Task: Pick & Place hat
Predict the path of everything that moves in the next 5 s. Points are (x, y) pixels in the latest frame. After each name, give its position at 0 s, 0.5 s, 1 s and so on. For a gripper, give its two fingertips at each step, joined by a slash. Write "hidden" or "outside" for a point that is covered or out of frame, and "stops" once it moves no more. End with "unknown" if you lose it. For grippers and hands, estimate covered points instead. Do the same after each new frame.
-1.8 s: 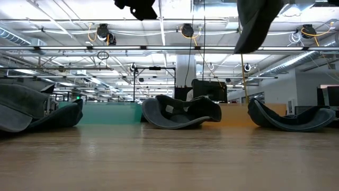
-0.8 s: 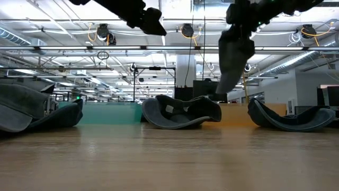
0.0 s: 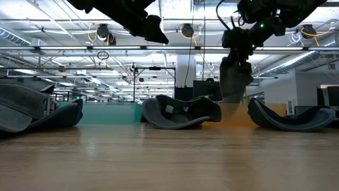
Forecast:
dark gray baseball cap: (236, 85) (243, 90) (251, 95) (263, 100) (265, 99) (265, 99) (263, 102) (260, 107) stops
robot's left gripper: (158, 38)/(168, 41) (158, 38)/(168, 42) (157, 40)/(167, 44) (158, 41)/(167, 44) (158, 40)/(167, 44) (157, 43)/(166, 47) (157, 43)/(166, 48) (157, 44)/(165, 48) (157, 44)/(165, 48) (157, 44)/(166, 47) (148, 48)/(156, 50)
robot's right gripper: (226, 64)/(226, 64) (237, 78)/(237, 78) (243, 82)/(243, 78) (255, 74)/(255, 64) (249, 71)/(251, 62) (253, 74)/(253, 74) (254, 95)/(254, 95) (248, 99)/(248, 99) (246, 99)/(246, 99) (232, 74)/(236, 71) (212, 51)/(217, 51)

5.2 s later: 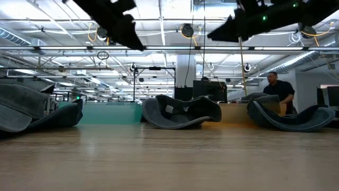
robot's left gripper: (137, 48)/(145, 49) (113, 33)/(114, 22) (98, 23)/(97, 10) (98, 30)/(97, 15) (100, 28)/(96, 9) (100, 29)/(96, 9) (103, 51)/(108, 36) (108, 70)/(120, 57) (114, 87)/(130, 74) (127, 99)/(143, 84) (142, 105)/(160, 92)
robot's right gripper: (208, 36)/(212, 39) (208, 3)/(211, 14) outside/(206, 3) outside/(205, 4) outside/(205, 9) outside/(205, 11) outside/(205, 11) (205, 3)/(206, 18) (205, 8)/(207, 21) stops

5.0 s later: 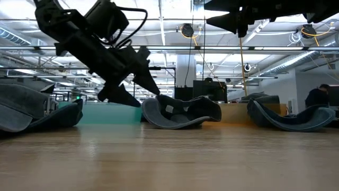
dark gray baseball cap: (181, 112) (181, 112) (181, 112) (186, 110) (188, 107) (179, 98) (169, 79) (159, 60) (153, 47) (156, 34) (156, 28)
robot's left gripper: (142, 105)/(160, 92) (145, 112)/(163, 100) (147, 112)/(162, 102) (153, 108)/(156, 106) (154, 104)/(155, 104) (147, 87)/(147, 87) (133, 71)/(134, 71) (127, 52)/(128, 52) (122, 42)/(122, 43) (123, 20)/(124, 21) (117, 10)/(117, 11)
robot's right gripper: (205, 7)/(207, 21) (205, 7)/(207, 21) (205, 7)/(207, 21) (205, 7)/(207, 21) (205, 6)/(207, 20) (205, 6)/(207, 20) (205, 6)/(207, 20) (204, 4)/(207, 19) outside/(207, 16) outside/(204, 7) outside

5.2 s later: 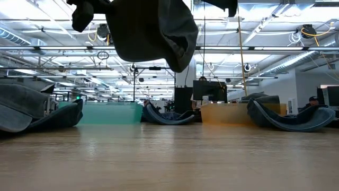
dark gray baseball cap: (154, 29) (159, 34) (157, 43) (154, 49) (154, 50) (154, 49) (154, 49) (156, 46) (160, 40) (163, 36) (163, 35)
robot's left gripper: (117, 10)/(117, 10) (121, 12)/(121, 12) (124, 15)/(124, 16) (124, 20)/(124, 21) (122, 25)/(122, 25) (124, 24)/(124, 25) (124, 24)/(124, 25) (126, 12)/(126, 12) (127, 10)/(127, 11) (128, 3)/(128, 4) (129, 2)/(129, 2)
robot's right gripper: outside outside outside/(184, 14) outside/(183, 23) outside/(182, 14) outside/(182, 11) outside/(182, 15) (182, 1)/(186, 31) (184, 1)/(186, 28) (187, 18)/(190, 40) (188, 17)/(189, 34)

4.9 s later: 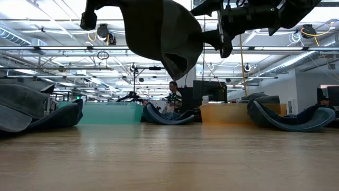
dark gray baseball cap: (163, 34) (163, 39) (164, 33) (170, 31) (211, 24) (223, 32) (227, 44) (230, 56) (230, 59) (226, 68) (225, 75)
robot's left gripper: (129, 2)/(129, 3) (129, 10)/(129, 11) (127, 11)/(126, 16) (124, 8)/(128, 20) (120, 16)/(128, 26) (119, 19)/(128, 27) stops
robot's right gripper: (188, 16)/(189, 35) (188, 24)/(189, 26) (189, 11)/(189, 11) (193, 6)/(193, 6) outside (216, 10)/(216, 10) (214, 15)/(214, 15) (219, 32)/(219, 32) (222, 40)/(222, 40) (217, 47)/(217, 47) (214, 52)/(214, 52)

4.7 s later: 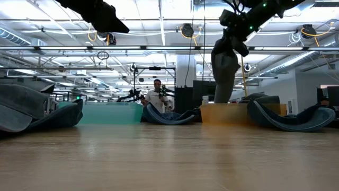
dark gray baseball cap: (225, 73) (225, 76) (225, 85) (235, 97) (236, 97) (237, 97) (237, 98) (236, 101) (240, 101) stops
robot's left gripper: (121, 22)/(129, 30) (121, 22)/(129, 30) (121, 22)/(129, 31) (120, 24)/(128, 34) (120, 25)/(128, 35) (121, 25)/(128, 35) (124, 30)/(132, 38) (125, 32)/(132, 41) (126, 37)/(132, 45) stops
robot's right gripper: (215, 52)/(215, 52) (215, 53)/(215, 53) (215, 62)/(215, 62) (227, 82)/(227, 81) (233, 82)/(231, 76) (232, 65)/(232, 58) (234, 74)/(236, 67) (240, 91)/(242, 86) (241, 89)/(244, 84) (225, 64)/(230, 60) (227, 87)/(230, 83)

